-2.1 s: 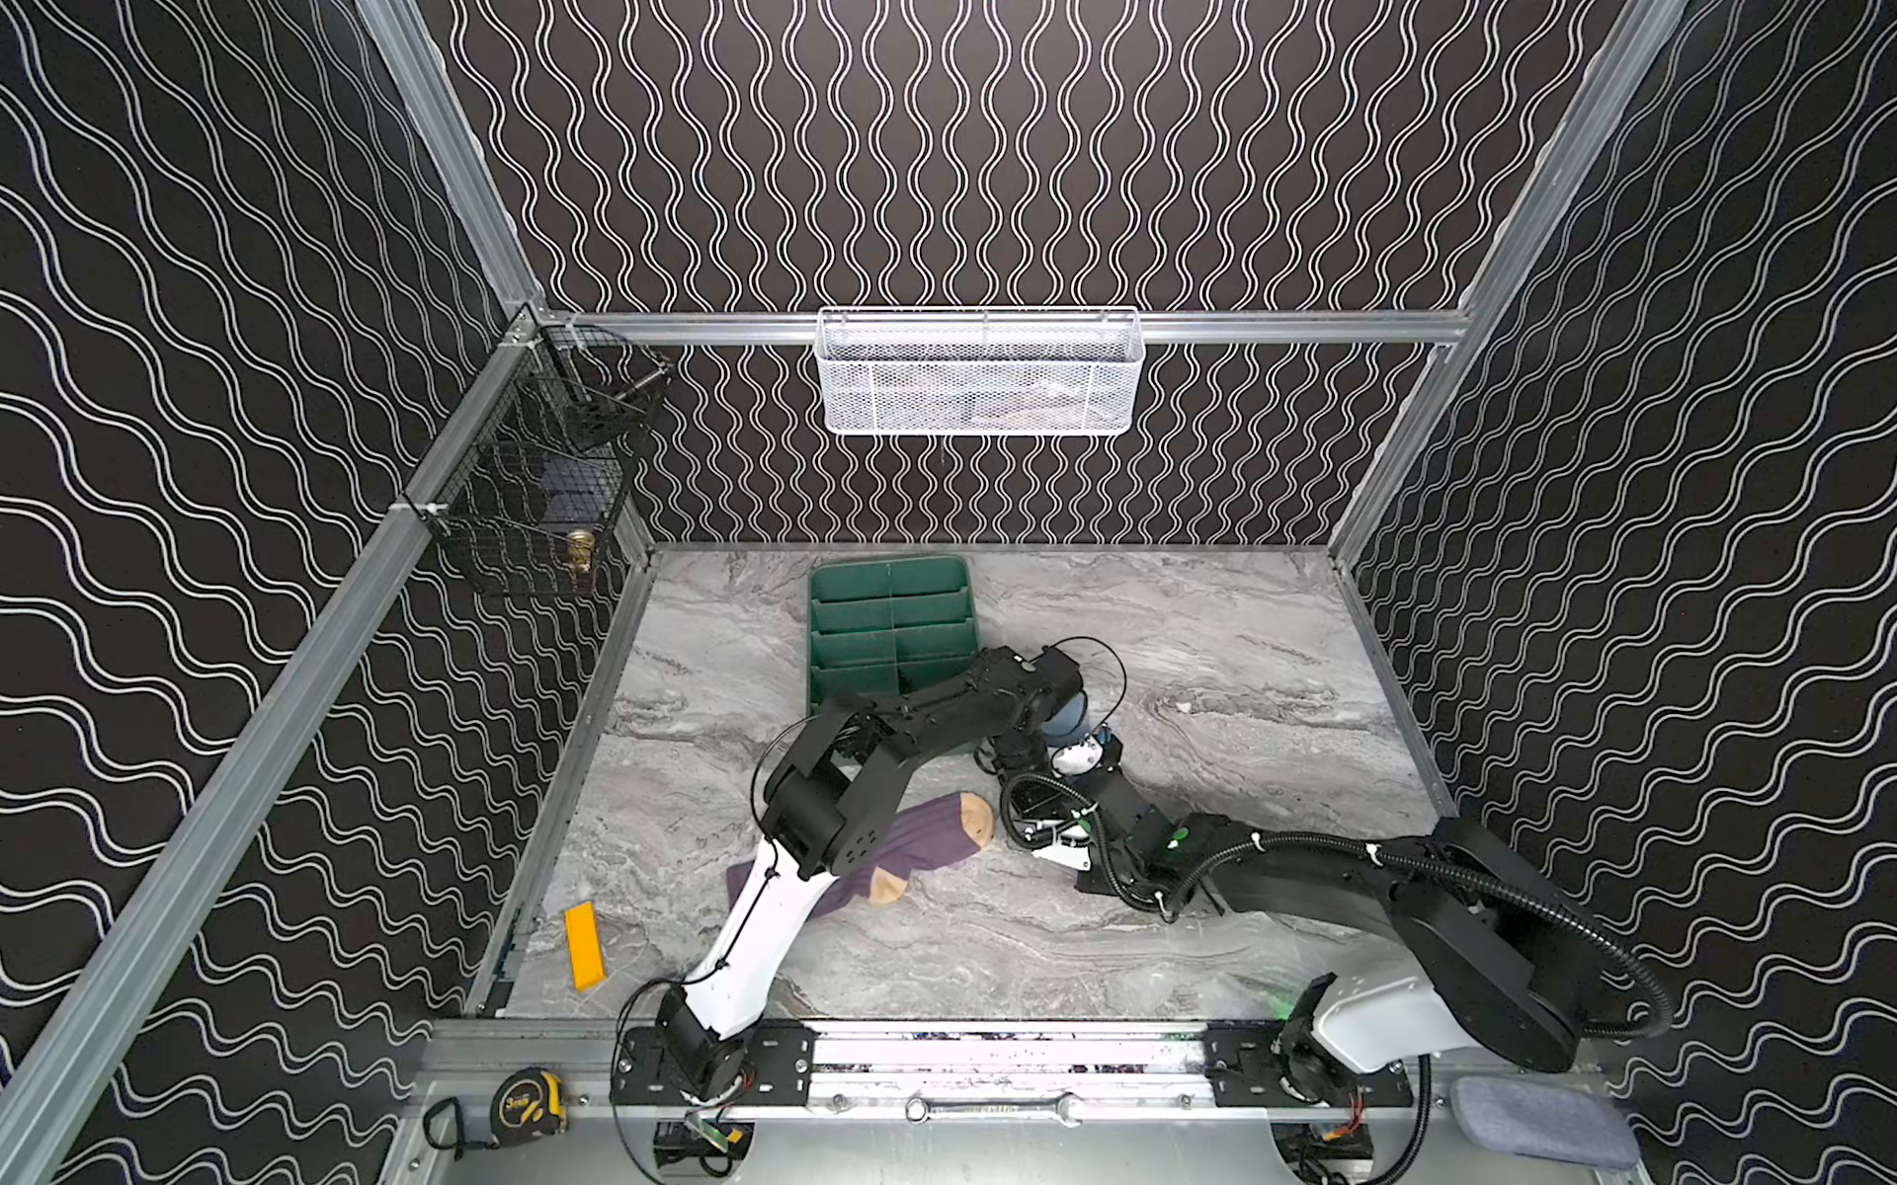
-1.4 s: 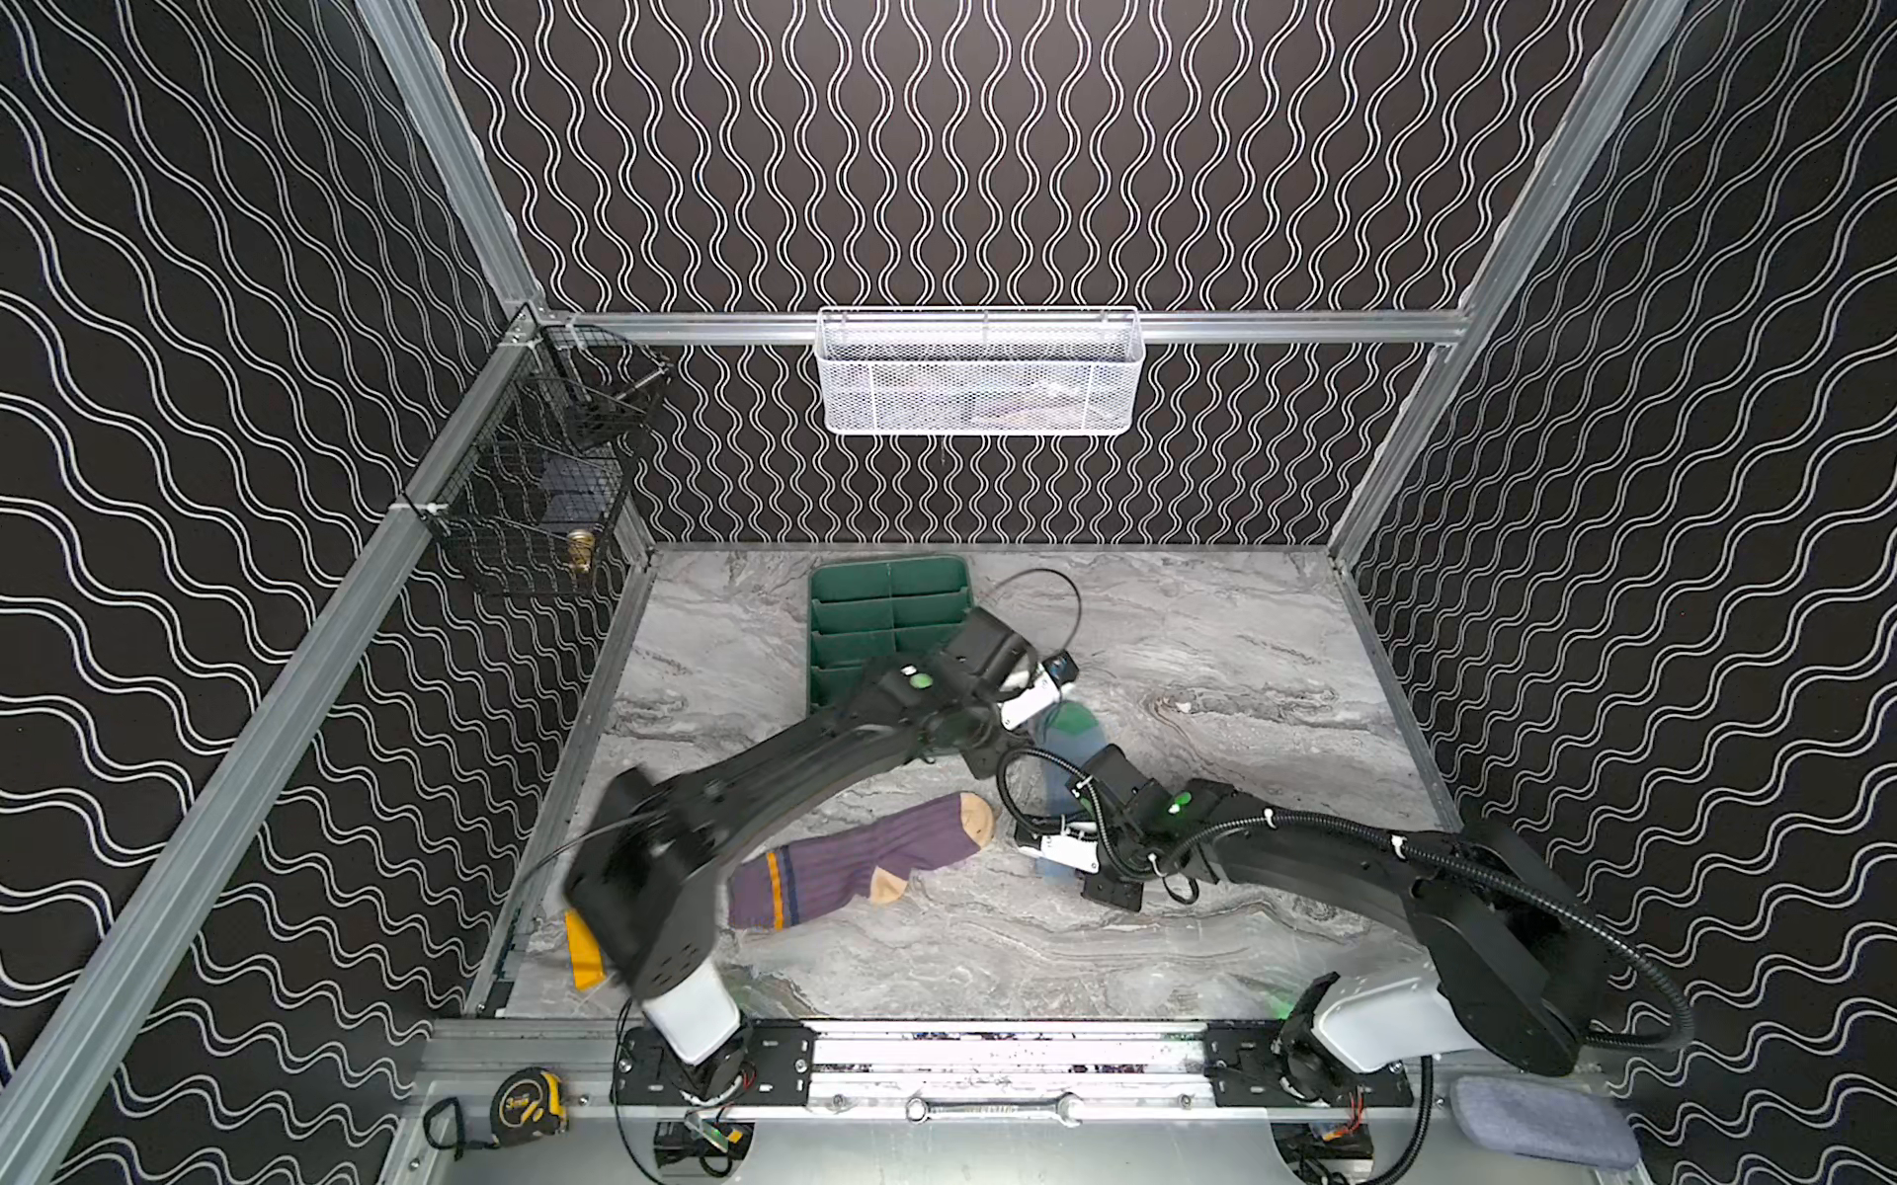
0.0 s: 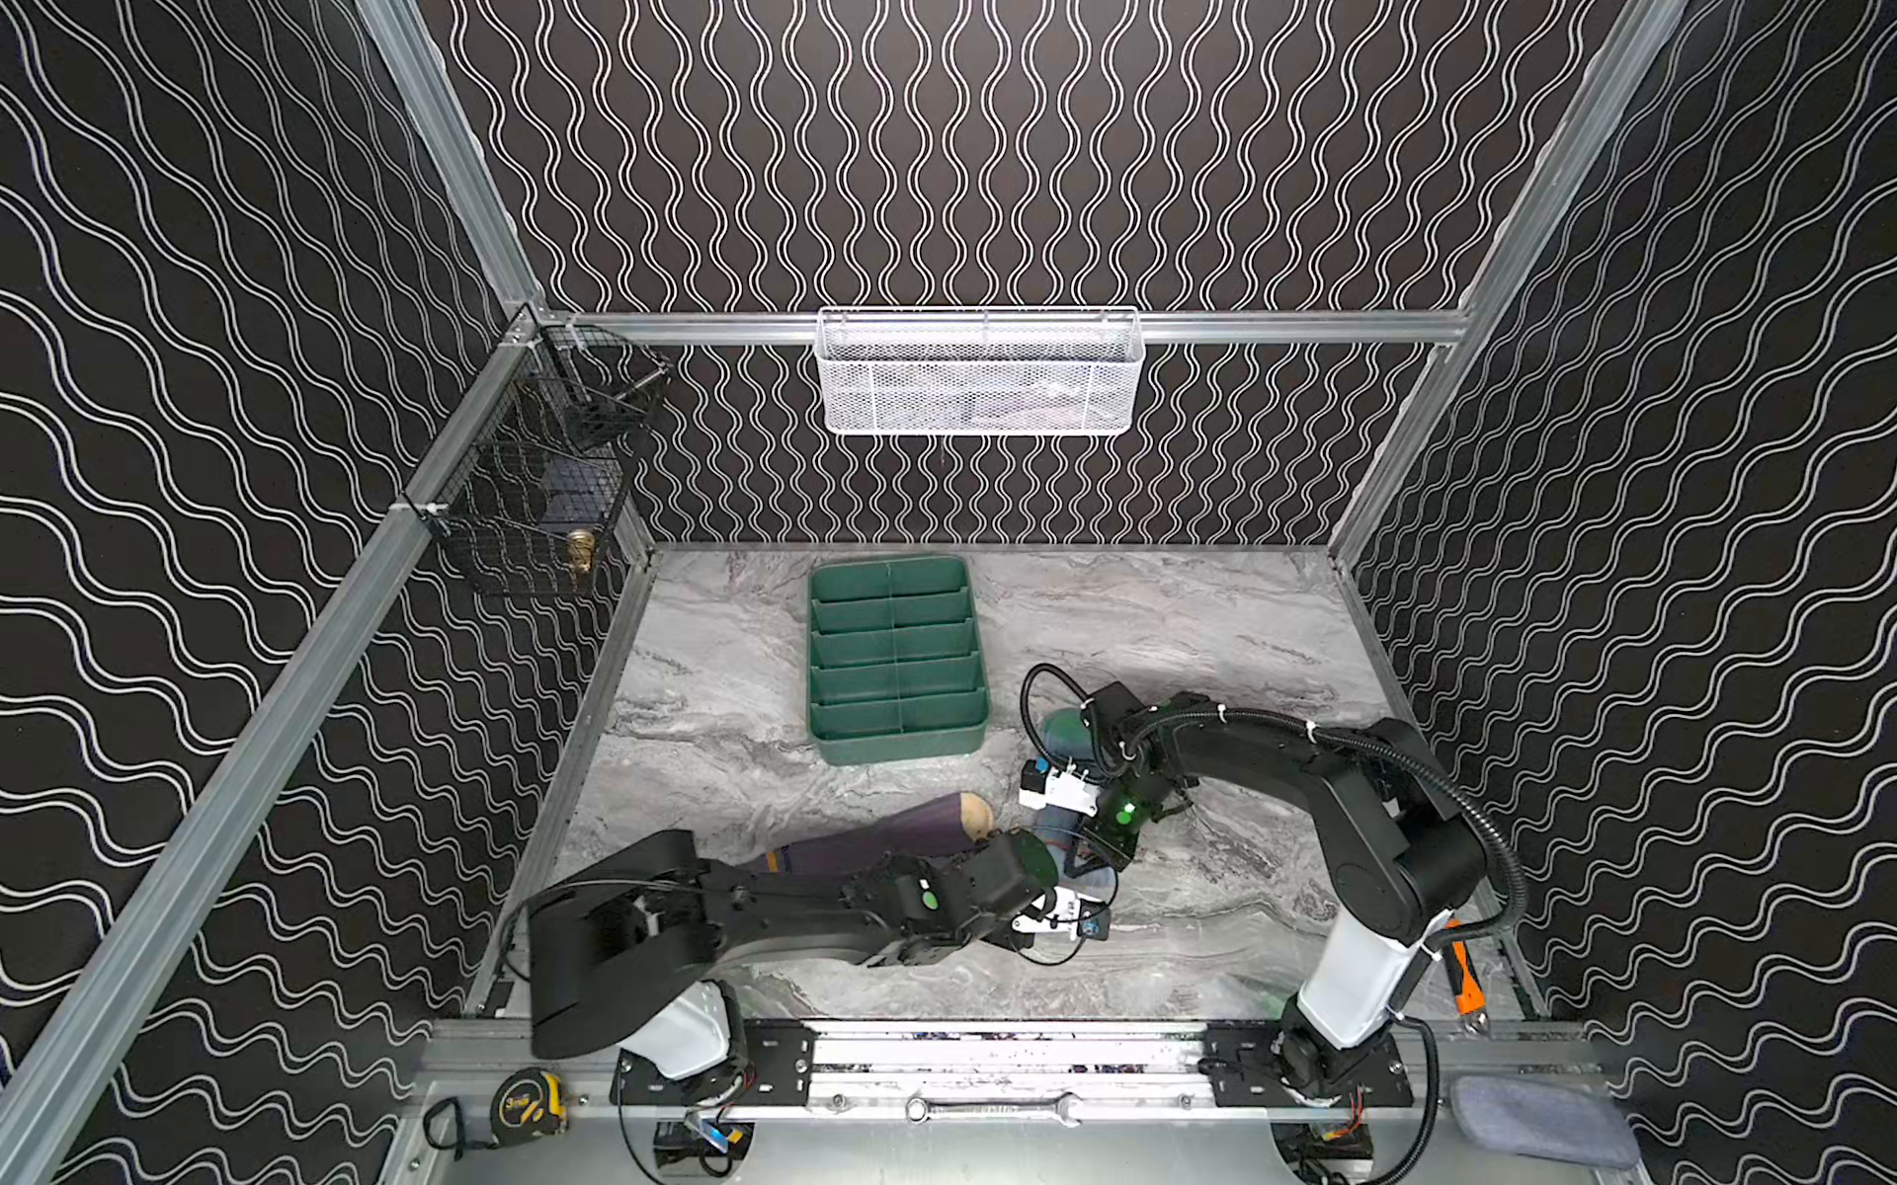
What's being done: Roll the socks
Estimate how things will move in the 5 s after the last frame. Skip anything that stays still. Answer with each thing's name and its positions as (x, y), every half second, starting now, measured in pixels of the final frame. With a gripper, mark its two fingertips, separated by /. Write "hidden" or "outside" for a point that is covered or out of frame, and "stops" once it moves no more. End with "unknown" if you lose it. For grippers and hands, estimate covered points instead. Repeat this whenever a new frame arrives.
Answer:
blue and green sock: (1076, 794) (1077, 795) (1078, 796) (1073, 802) (1063, 811) (1058, 806) (1060, 798) (1051, 796) (1036, 806) stops
robot's left gripper: (1044, 850)/(1039, 903) (1066, 854)/(1063, 883) (1062, 870)/(1061, 874) (1055, 874)/(1055, 879) (1043, 855)/(1045, 858) (1048, 860)/(1050, 863) (1047, 860)/(1049, 863) (1044, 850)/(1050, 859) (1030, 769)/(1047, 804) (927, 633)/(958, 690) (1040, 878)/(1025, 932)
robot's right gripper: (1071, 870)/(1071, 868) (1070, 871)/(1070, 869) (1072, 870)/(1073, 866) (1107, 810)/(1138, 757) (1160, 752)/(1209, 695) (1095, 911)/(1092, 846) (1062, 856)/(1061, 815) (1063, 853)/(1063, 848) (1060, 885)/(1060, 880) (1075, 890)/(1076, 885) (1079, 886)/(1080, 883)

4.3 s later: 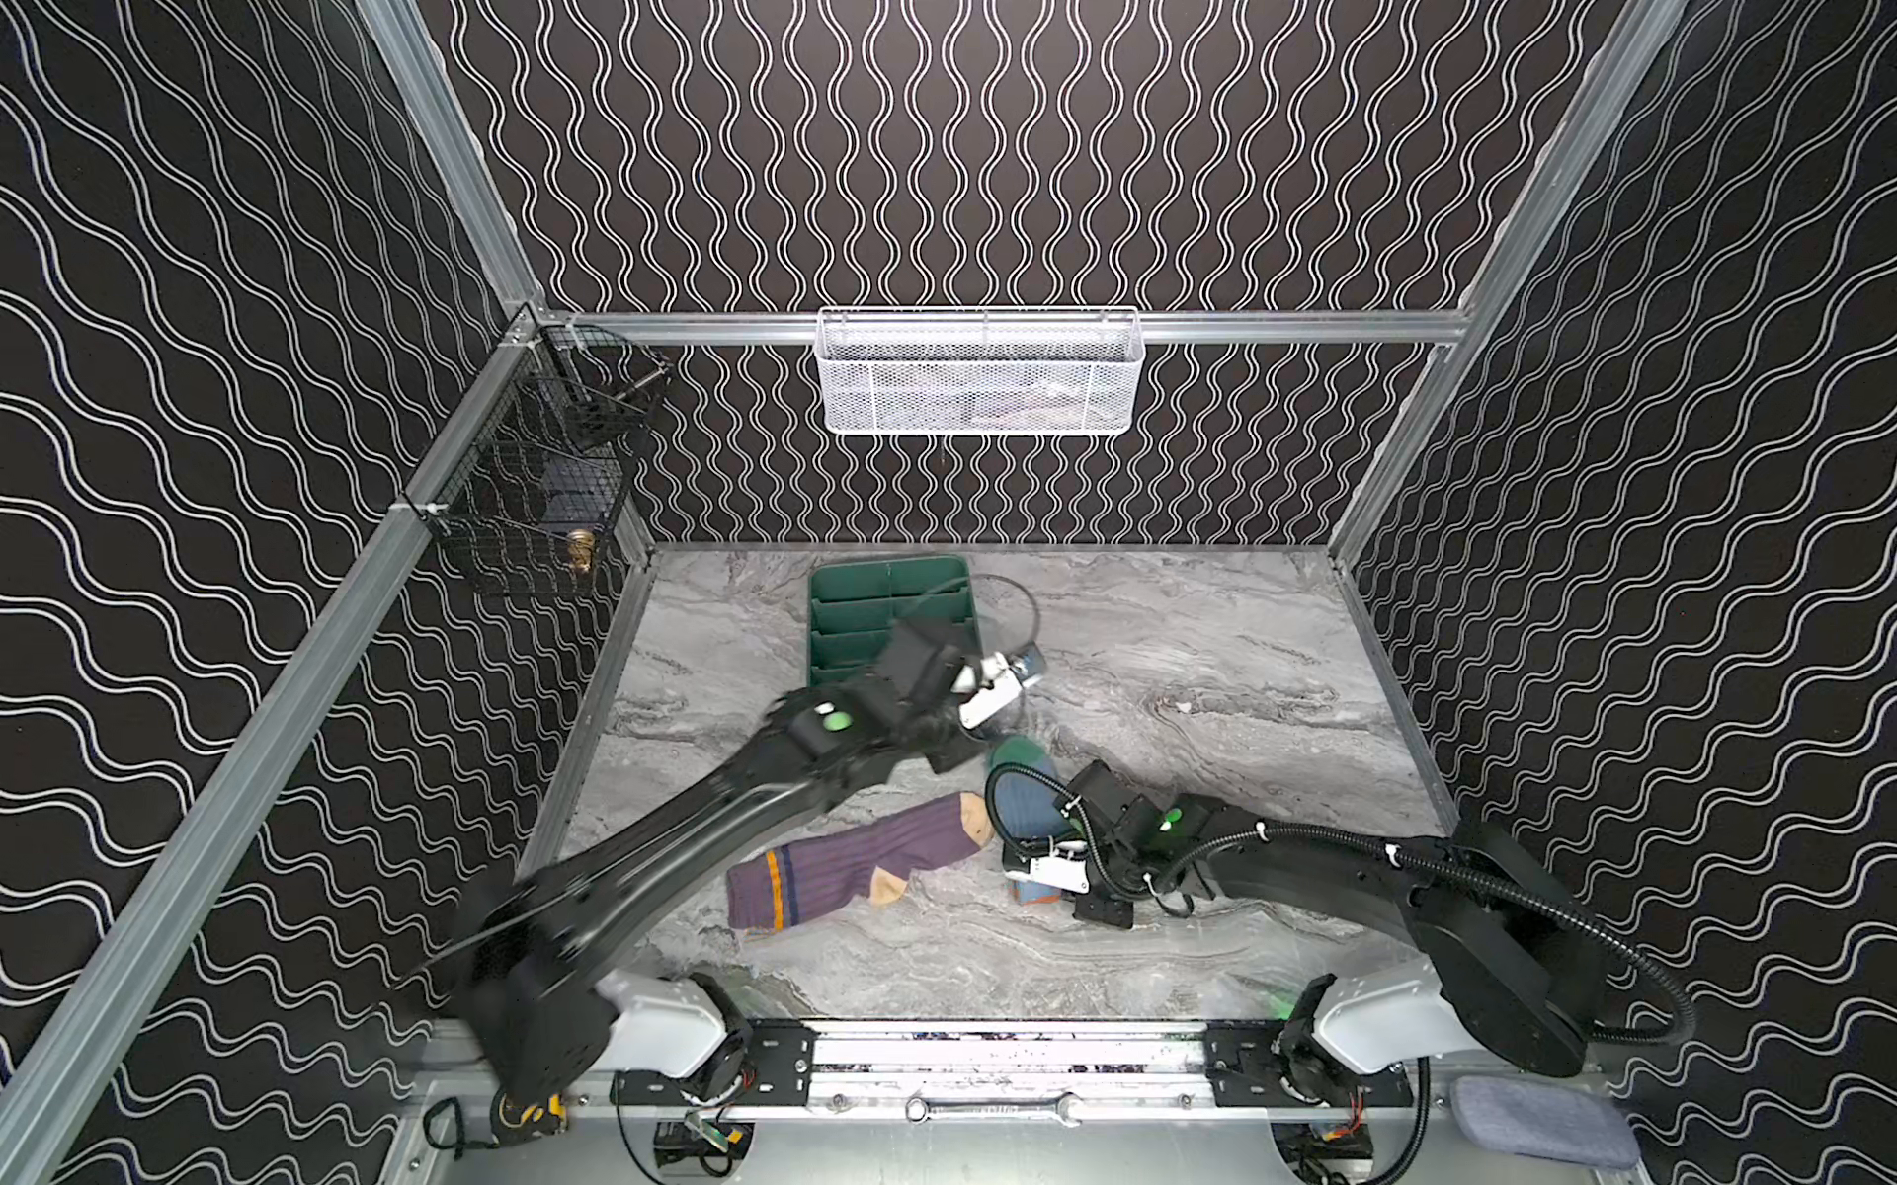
blue and green sock: (1029, 815) (1035, 813) (1037, 812) (1041, 810) (1045, 809) (1058, 813) (1077, 821) stops
robot's left gripper: (965, 670)/(992, 716) (1025, 800)/(1019, 863) (1056, 882)/(1046, 929) (1057, 859)/(1055, 893) (1056, 882)/(1055, 888) (1080, 906)/(1080, 912) (1065, 886)/(1064, 893) stops
robot's right gripper: (1070, 895)/(1070, 889) (1079, 884)/(1080, 880) (1077, 890)/(1078, 886) (1074, 894)/(1075, 891) (1074, 892)/(1075, 888) (1104, 860)/(1122, 817) (1167, 699)/(1222, 668) (1134, 758)/(1170, 708) (1097, 931)/(1085, 880) (1099, 892)/(1093, 842) (1089, 863)/(1089, 862)

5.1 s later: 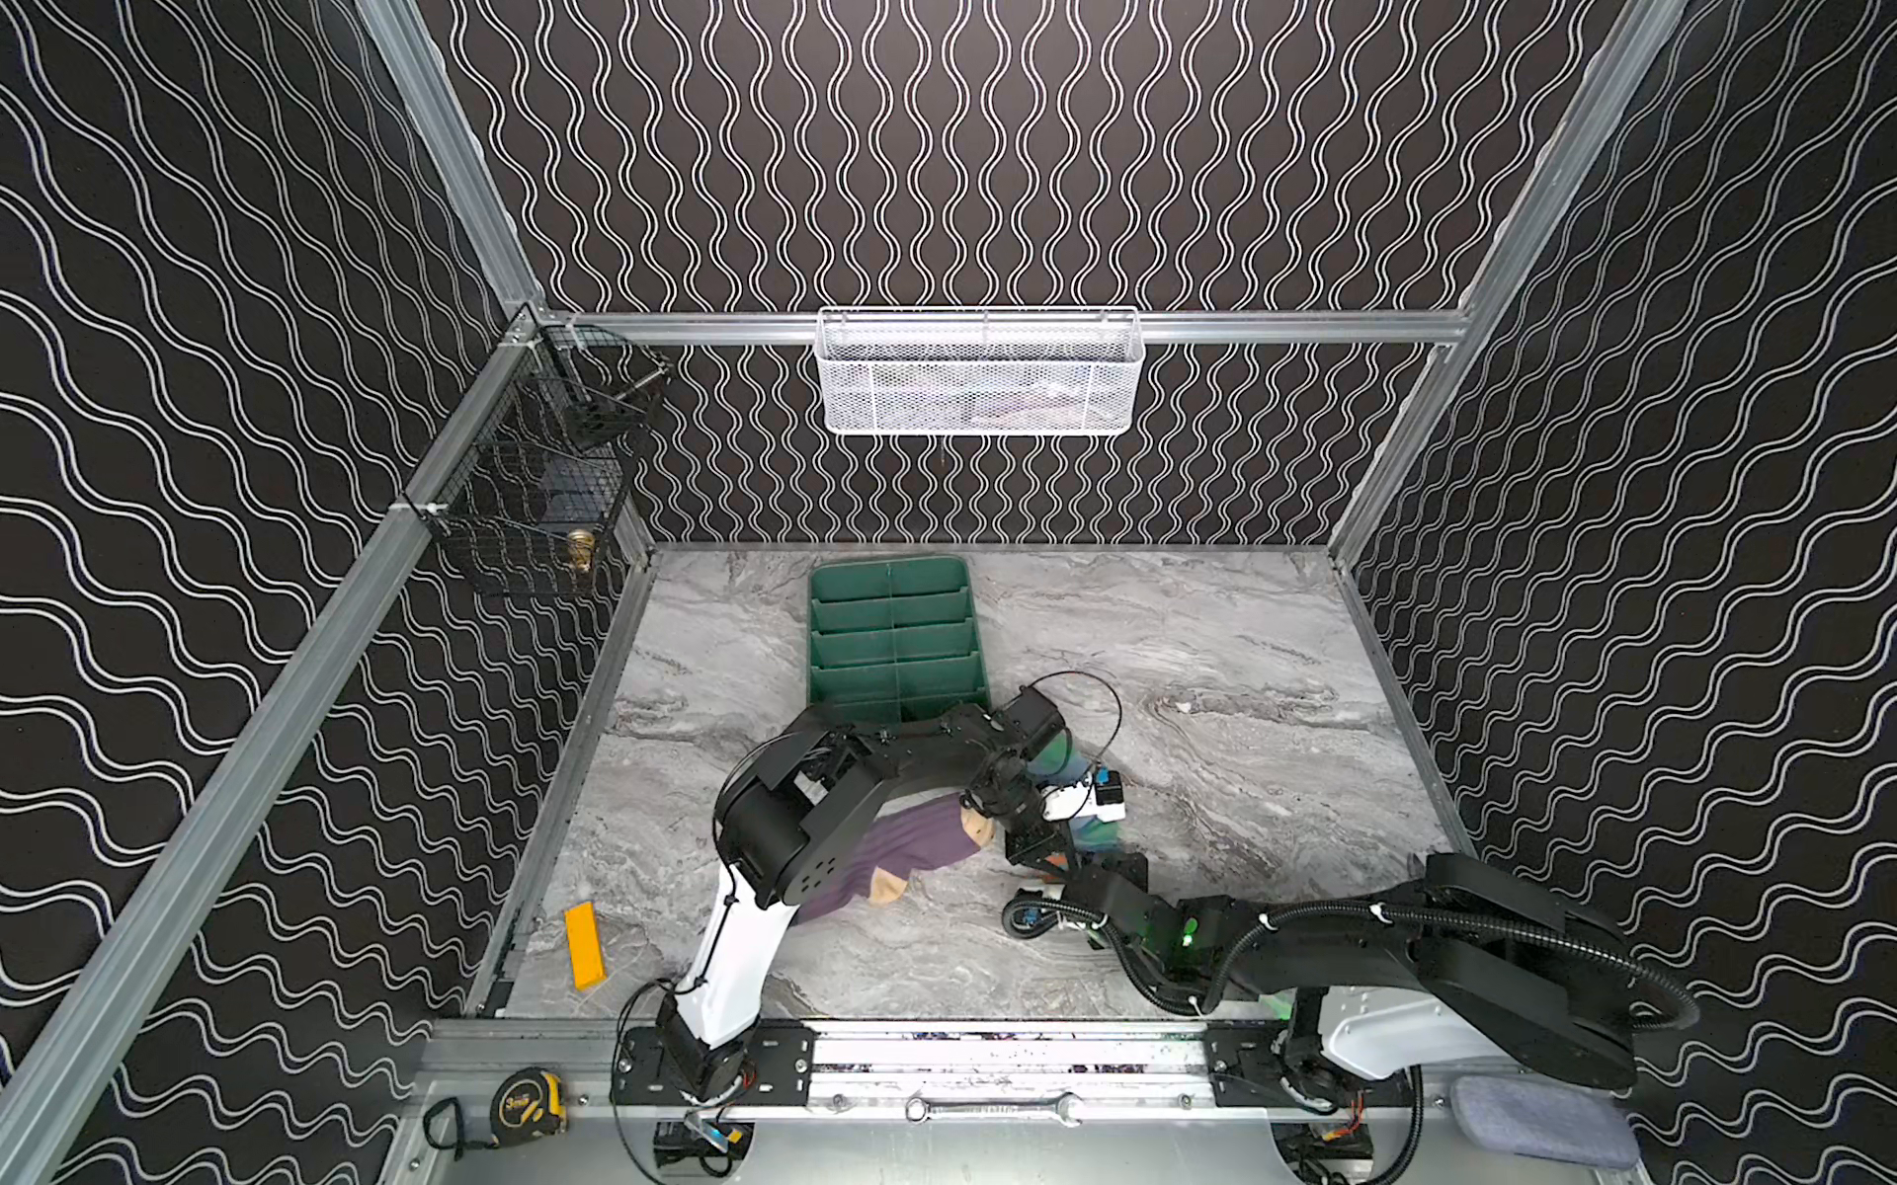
robot's left gripper: (1069, 874)/(1070, 883) (1038, 811)/(1044, 846) (952, 678)/(976, 734) (1015, 805)/(1007, 859) (1065, 871)/(1051, 913) (1065, 866)/(1063, 881) (1056, 879)/(1055, 886) (1065, 881)/(1064, 888) (1082, 846)/(1083, 852) (1082, 846)/(1085, 851) (1083, 870)/(1086, 875)
robot's right gripper: (1089, 867)/(1089, 862) (1088, 891)/(1087, 883) (1086, 904)/(1086, 896) (1084, 900)/(1085, 893) (1084, 899)/(1084, 892) (1082, 898)/(1082, 891) (1080, 891)/(1083, 859) (1150, 708)/(1196, 670) (1221, 706)/(1272, 673) (1137, 873)/(1136, 824) (1126, 869)/(1122, 818)

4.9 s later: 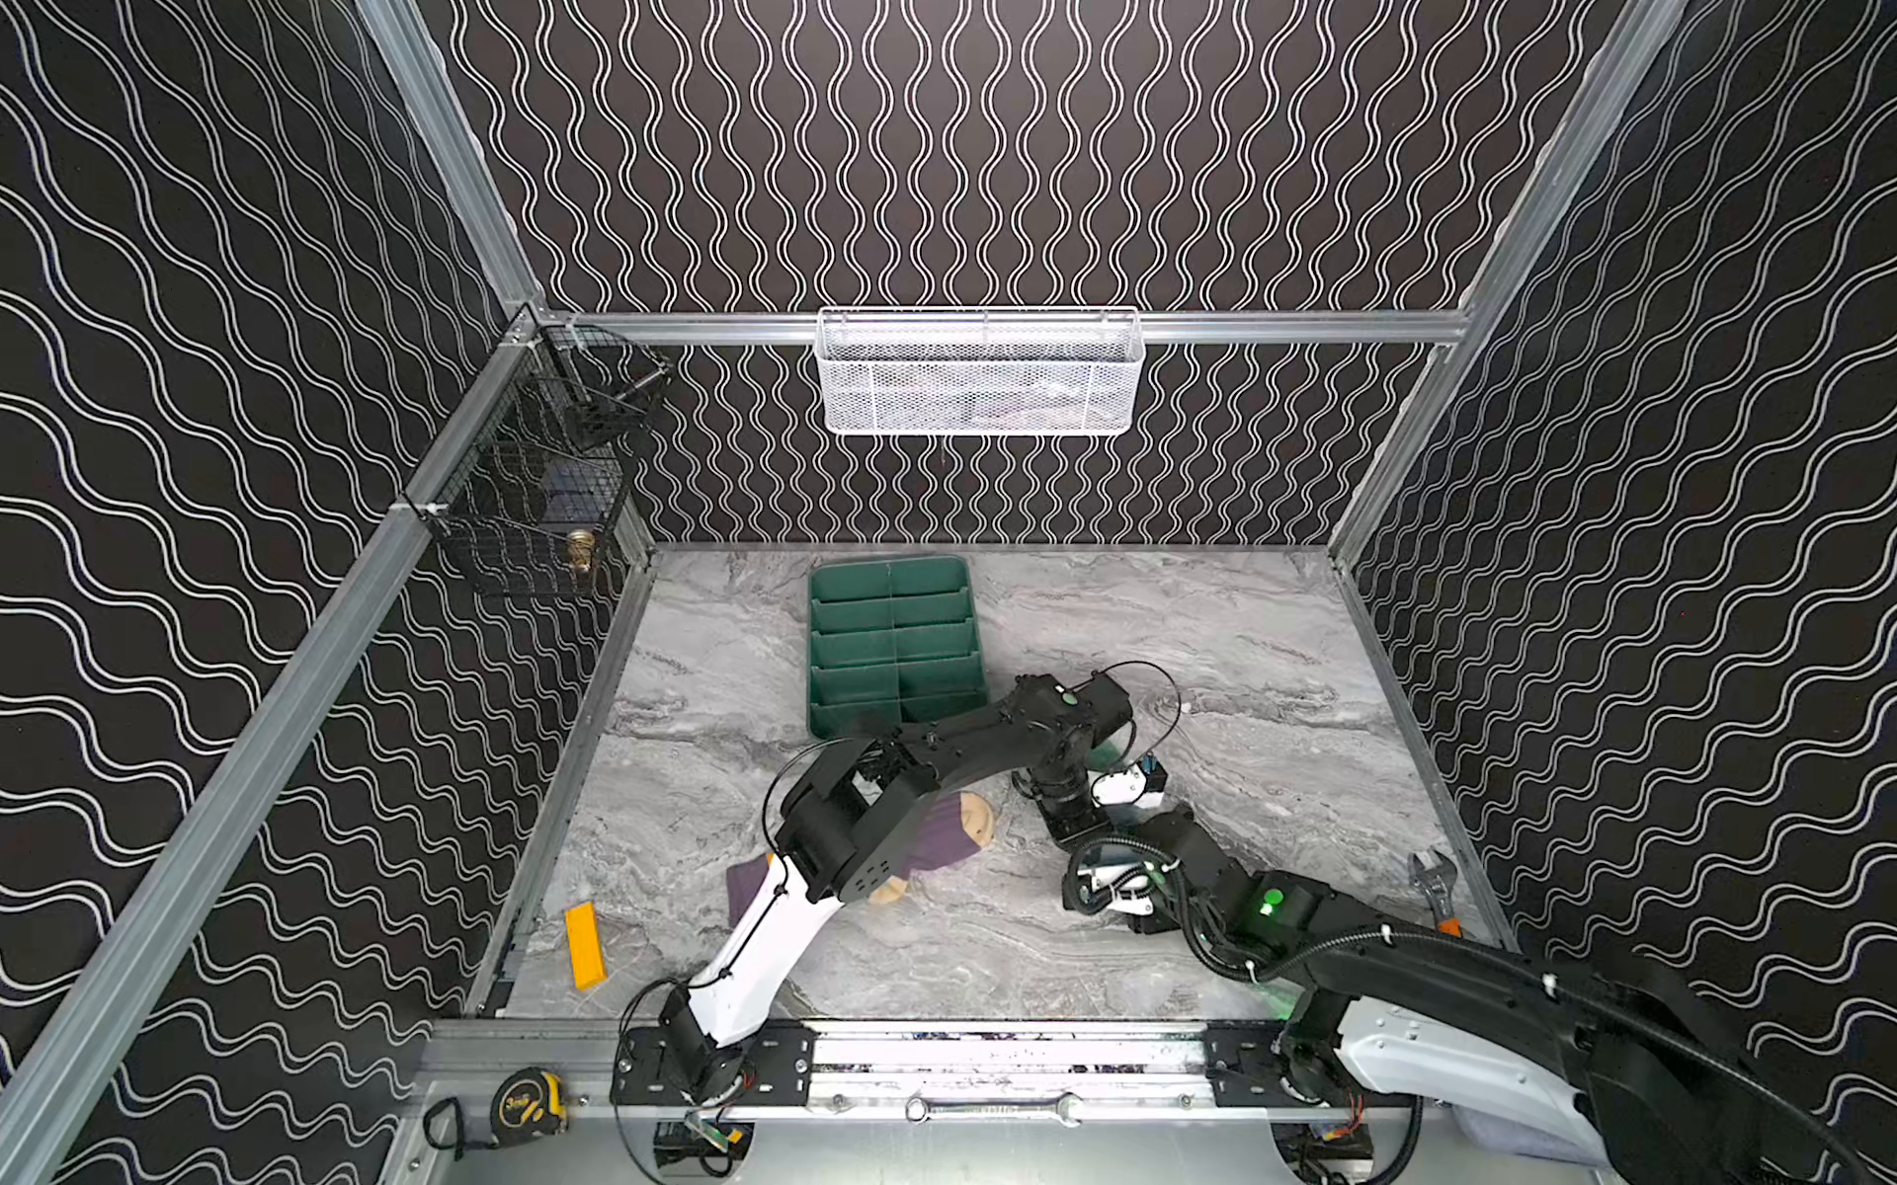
blue and green sock: (1111, 800) (1109, 800) (1088, 821) (1068, 826) (1068, 830) (1075, 834) (1081, 834) (1089, 830) (1100, 827) (1088, 831) (1073, 835)
robot's left gripper: (1085, 863)/(1087, 868) (1081, 873)/(1084, 878) (1038, 816)/(1053, 843) (965, 691)/(988, 727) (1039, 851)/(1034, 902) (1064, 857)/(1059, 901) (1064, 880)/(1064, 881) (1069, 869)/(1069, 877) (1079, 855)/(1080, 863) (1080, 853)/(1083, 857) (1074, 880)/(1077, 883)
robot's right gripper: (1126, 877)/(1121, 824) (1116, 859)/(1115, 851) (1107, 892)/(1106, 884) (1094, 891)/(1094, 884) (1093, 889)/(1094, 883) (1083, 901)/(1083, 896) (1082, 901)/(1082, 896) (1091, 872)/(1095, 829) (1247, 644)/(1317, 625) (1151, 781)/(1180, 731) (1112, 886)/(1097, 832)

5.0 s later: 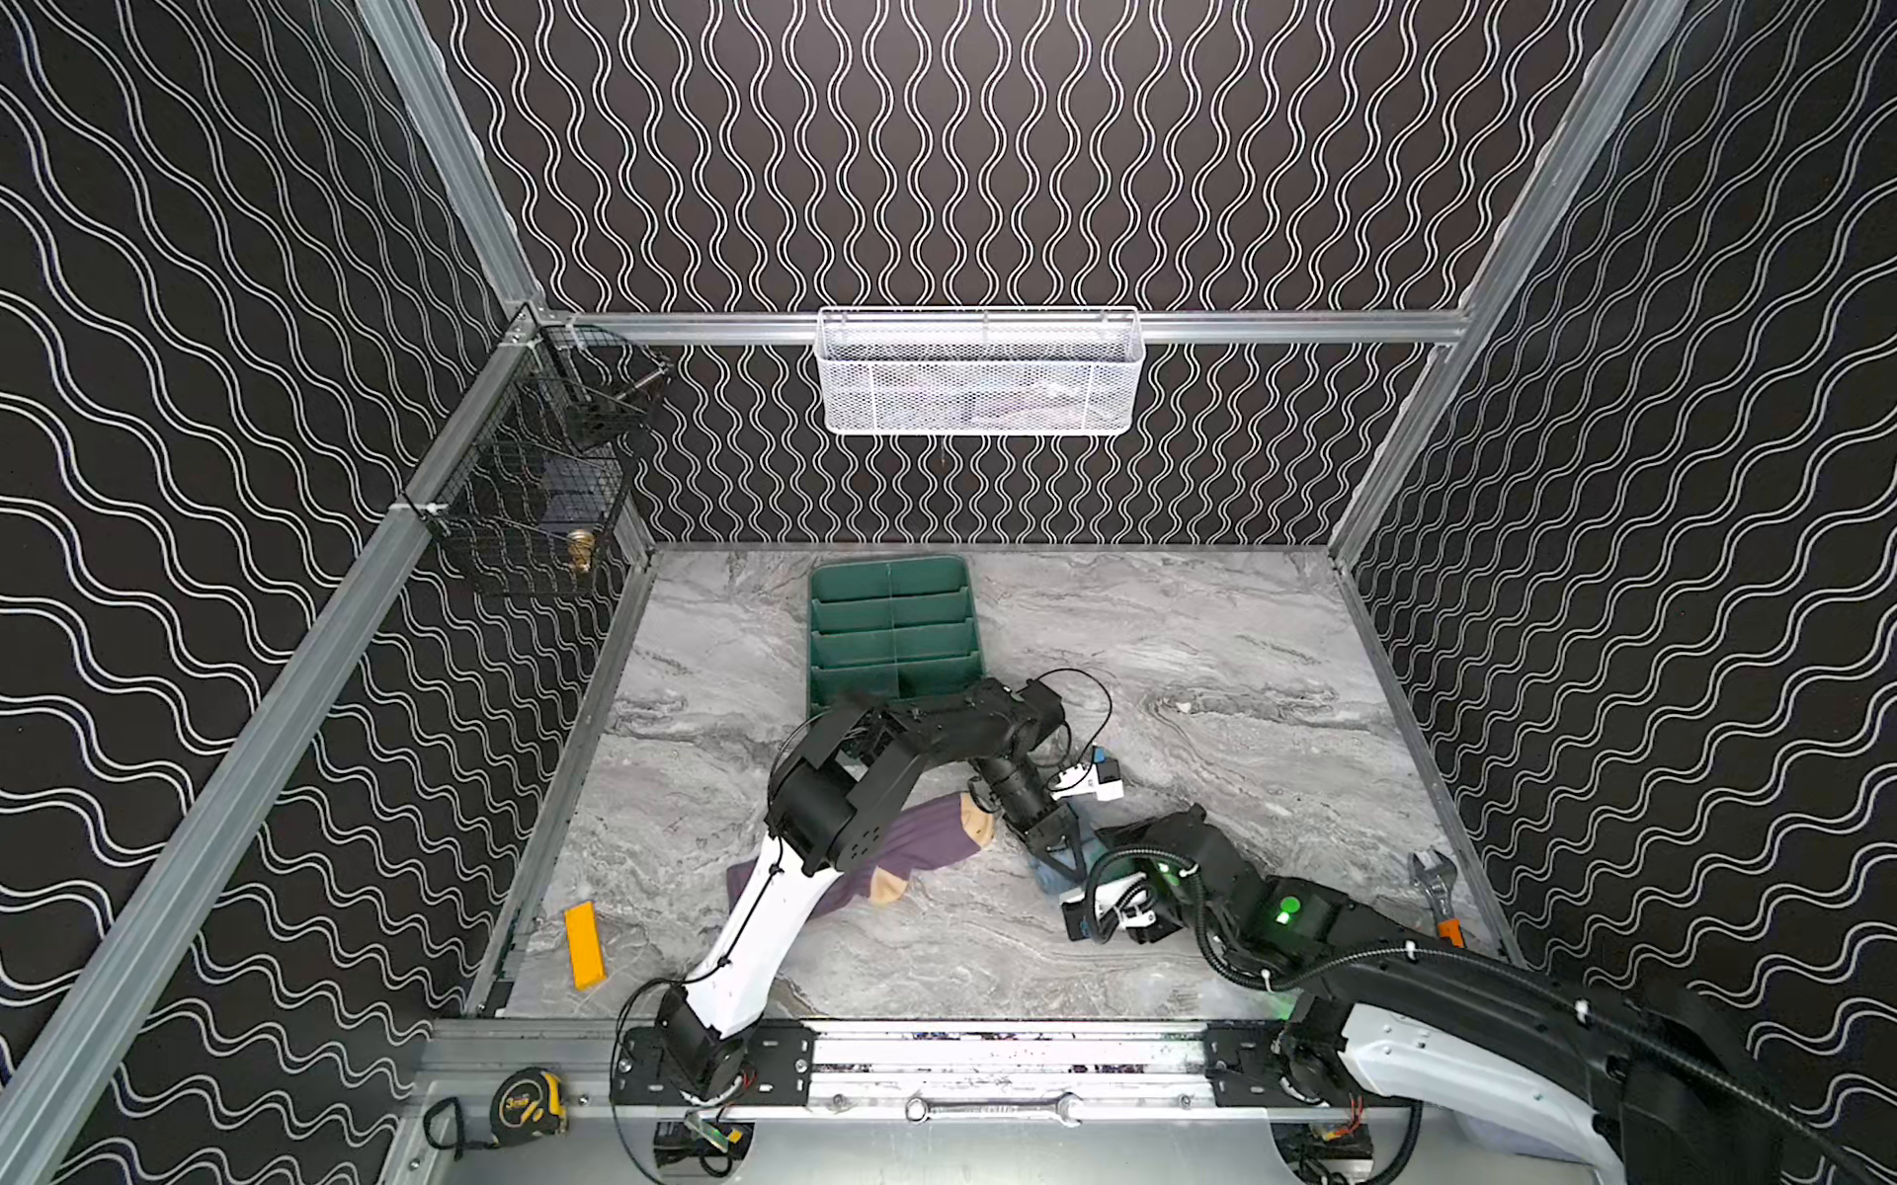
robot's left gripper: (1074, 880)/(1077, 883) (1063, 887)/(1066, 889) (1047, 834)/(1059, 849) (1023, 792)/(1032, 800) (1055, 794)/(1056, 795) (1062, 797)/(1062, 797) (1081, 795)/(1081, 795) (1071, 789)/(1071, 790) (1063, 739)/(1081, 757) (988, 654)/(1016, 717) (1045, 847)/(1041, 900)
robot's right gripper: (1112, 886)/(1097, 832) (1082, 872)/(1079, 860) (1089, 862)/(1088, 853) (1099, 869)/(1098, 861) (1100, 870)/(1099, 861) (1099, 861)/(1098, 853) (1091, 870)/(1088, 862) stops

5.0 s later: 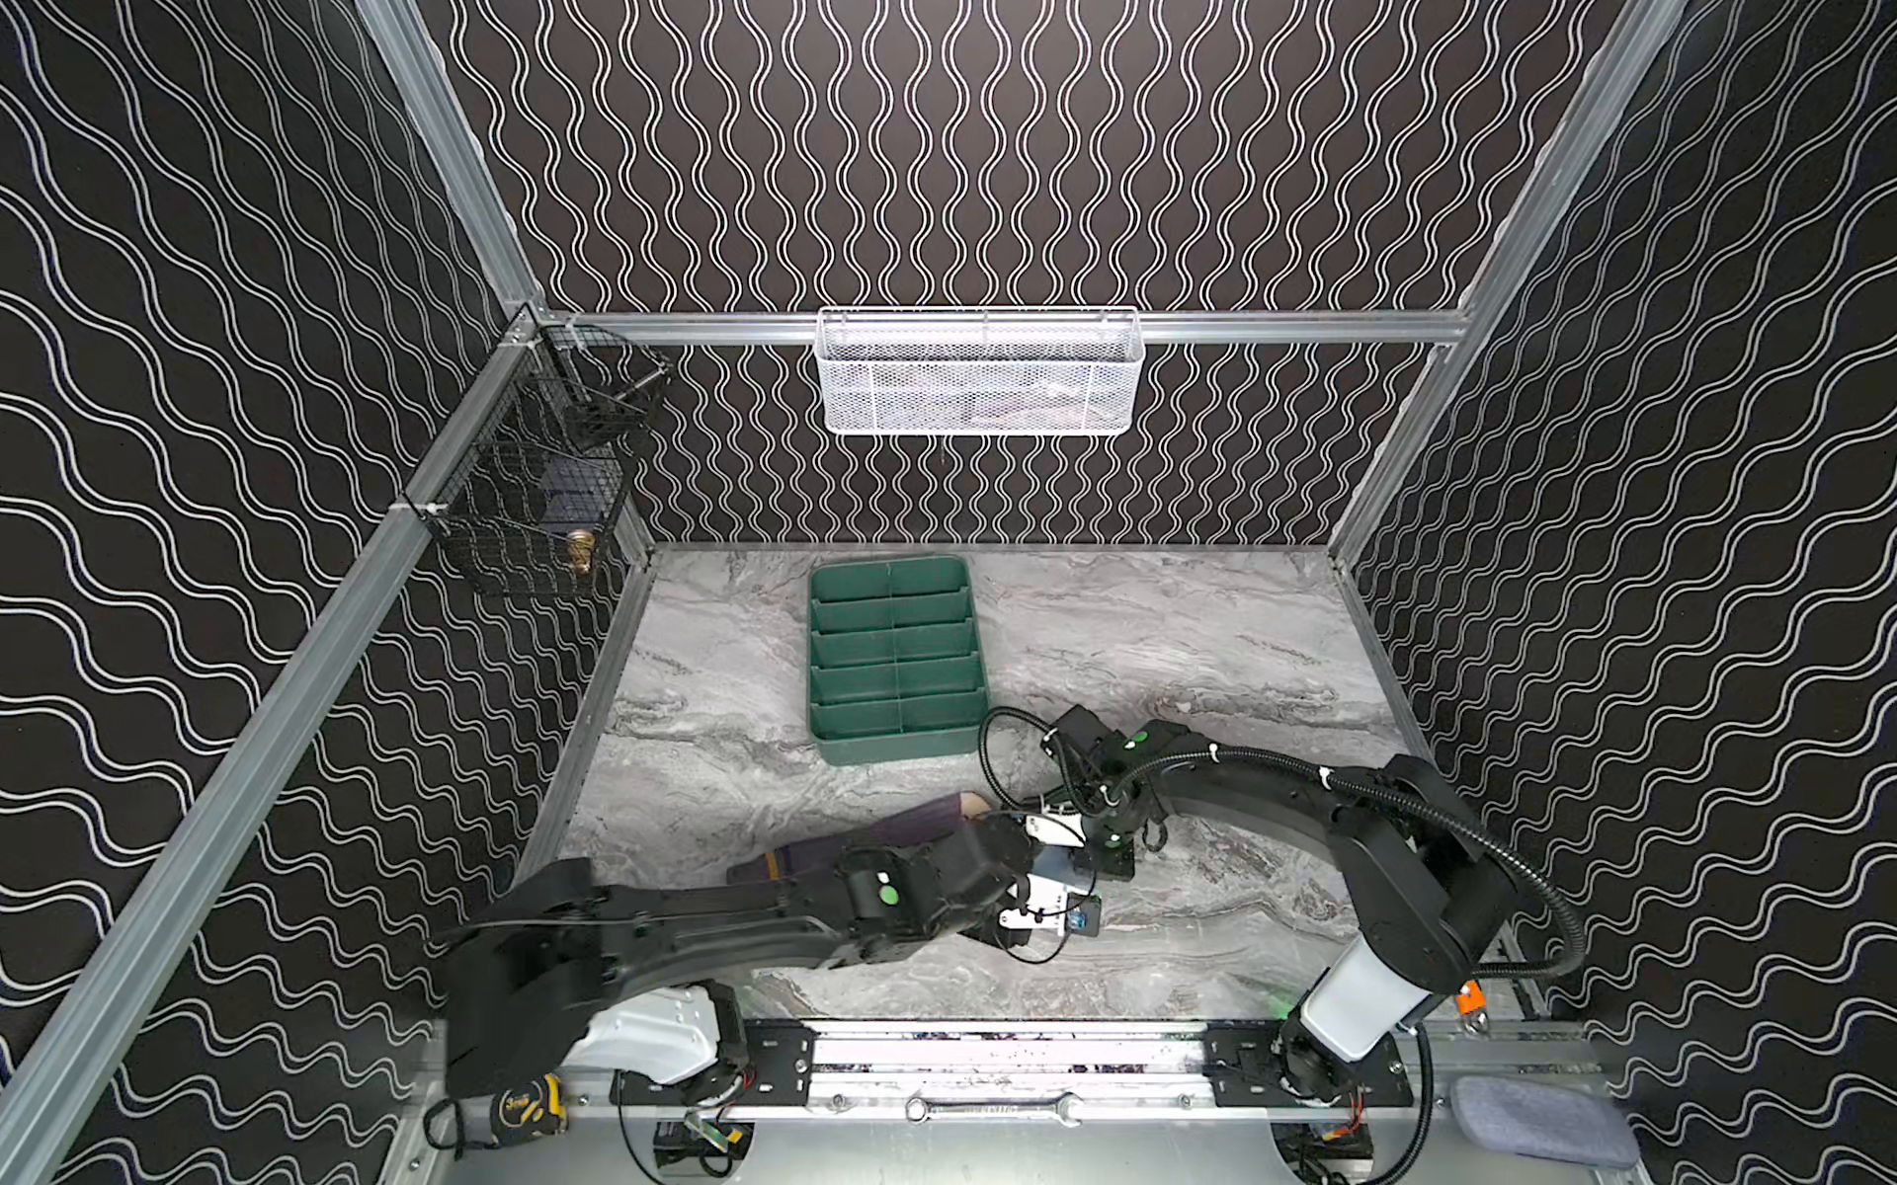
blue and green sock: (1061, 835) (1063, 831) (1068, 826) (1081, 816) (1090, 806) (1091, 783) stops
robot's left gripper: (1045, 847)/(1041, 900) (1060, 837)/(1058, 877) (1055, 840)/(1055, 843) (1070, 851)/(1069, 855) (1094, 851)/(1094, 855) (1079, 814)/(1079, 818) (1072, 816)/(1073, 819) (1078, 818)/(1080, 820) (1077, 815)/(1078, 817) (1074, 808)/(1076, 809) (1084, 833)/(1085, 834)
robot's right gripper: (1085, 873)/(1084, 864) (1078, 867)/(1078, 858) (1074, 847)/(1074, 838) (1097, 842)/(1101, 800) (1153, 792)/(1178, 733) (1216, 747)/(1259, 691) (1218, 716)/(1264, 661) (1126, 876)/(1117, 808) (1098, 849)/(1085, 792) (1095, 834)/(1082, 782) (1117, 840)/(1107, 780)

